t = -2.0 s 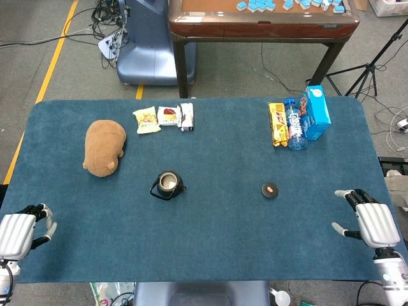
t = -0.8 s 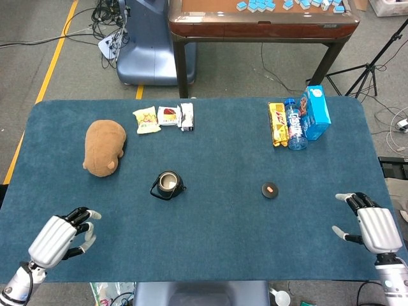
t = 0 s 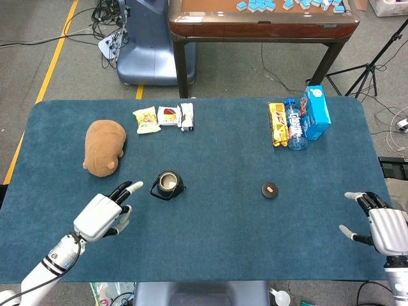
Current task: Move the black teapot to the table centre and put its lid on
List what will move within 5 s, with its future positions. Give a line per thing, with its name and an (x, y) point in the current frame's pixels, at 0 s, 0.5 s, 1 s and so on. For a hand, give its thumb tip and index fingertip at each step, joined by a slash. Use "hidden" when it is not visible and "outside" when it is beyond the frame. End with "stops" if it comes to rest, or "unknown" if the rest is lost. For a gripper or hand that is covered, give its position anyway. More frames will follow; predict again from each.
left robot hand: (128, 221)/(122, 222) (136, 218)/(131, 218) (136, 226)/(153, 187) (146, 213)/(164, 185) (155, 212)/(172, 193) (161, 208)/(175, 195) (161, 204)/(172, 192) (161, 202)/(170, 192) (161, 202)/(169, 193) stops
right robot hand: (340, 226)/(346, 194) (342, 225)/(348, 193) (343, 225)/(348, 193) (345, 224)/(350, 193) (349, 224)/(356, 193) stops

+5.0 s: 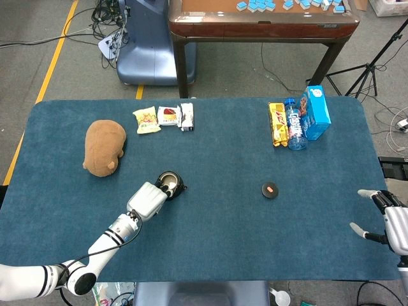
black teapot: (170, 185) (170, 185) (170, 186) (169, 187) (168, 190) (166, 192) (164, 194) (163, 197) (163, 202) (167, 202) (175, 198)
left robot hand: (164, 201)/(171, 193) (164, 201)/(171, 193) (164, 201)/(171, 194) (163, 201)/(169, 195) (163, 201)/(168, 195) (162, 200)/(167, 194) (162, 200)/(167, 194) (161, 199)/(166, 196) (165, 202)/(166, 198) (170, 201)/(170, 196) (178, 198)/(178, 193)

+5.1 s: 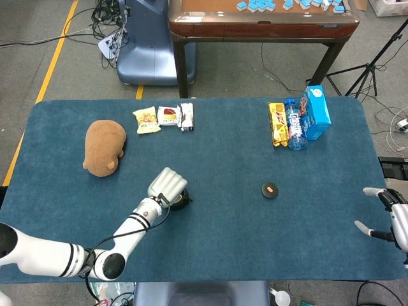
black teapot: (177, 198) (189, 196) (198, 194) (206, 195) stops
left robot hand: (179, 198)/(180, 193) (191, 195)/(193, 190) (200, 193)/(202, 188) (208, 194)/(211, 189) (213, 193)/(215, 189) (213, 194)/(216, 190) (213, 194)/(216, 191) (213, 194)/(217, 191) (207, 193)/(216, 178) (181, 193)/(200, 163) (133, 203)/(153, 166)

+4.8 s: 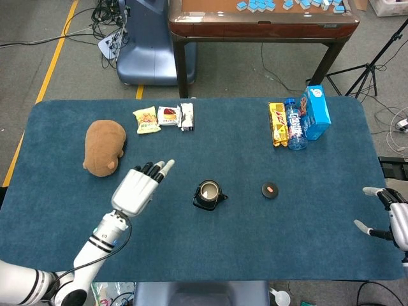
left robot hand: (152, 198)/(173, 161) (105, 210)/(123, 172) (78, 228)/(89, 193) (56, 235)/(64, 205) (52, 231)/(58, 207) (45, 232)/(50, 208) (40, 231)/(47, 208) (38, 234)/(45, 212) stops
right robot hand: (355, 221)/(363, 189) (347, 222)/(354, 190) (337, 222)/(342, 193) (331, 222)/(335, 194) (331, 221)/(335, 194) (331, 217)/(333, 189) (316, 207)/(314, 177) (291, 198)/(285, 168) (281, 200)/(275, 171) (278, 202)/(272, 174) (277, 202)/(270, 175)

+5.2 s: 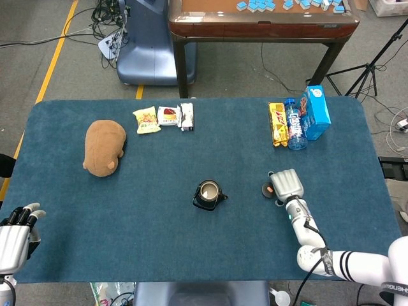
round black teapot lid: (270, 190) (270, 190) (270, 190) (269, 190) (265, 188) (249, 184) (229, 184) (214, 188) (210, 189) stops
right robot hand: (276, 202)/(270, 175) (274, 201)/(268, 175) (271, 199)/(266, 176) (270, 198)/(266, 176) (266, 197)/(262, 175) (251, 194)/(245, 170) (232, 194)/(224, 170) (218, 198)/(209, 174) (214, 198)/(205, 175) stops

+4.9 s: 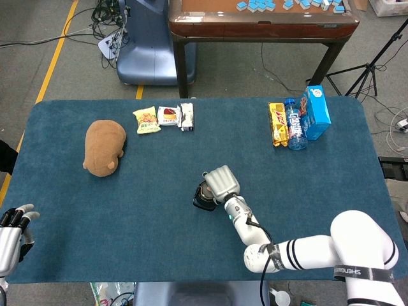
left robot hand: (30, 235)/(39, 215) (30, 235)/(39, 215) (31, 235)/(40, 215) (32, 235)/(41, 215) (34, 235)/(42, 215) (34, 235)/(43, 215) (34, 235)/(43, 215) (34, 235)/(43, 215) (35, 235)/(44, 215) (40, 232)/(48, 215) (44, 228)/(52, 215)
right robot hand: (214, 199)/(204, 175) (214, 200)/(204, 175) (215, 200)/(204, 173) (218, 199)/(207, 175) (221, 200)/(210, 178) (221, 201)/(209, 182) (221, 201)/(208, 182) (222, 202)/(211, 182) (228, 202)/(217, 180) (253, 202)/(244, 177) (280, 204)/(274, 178)

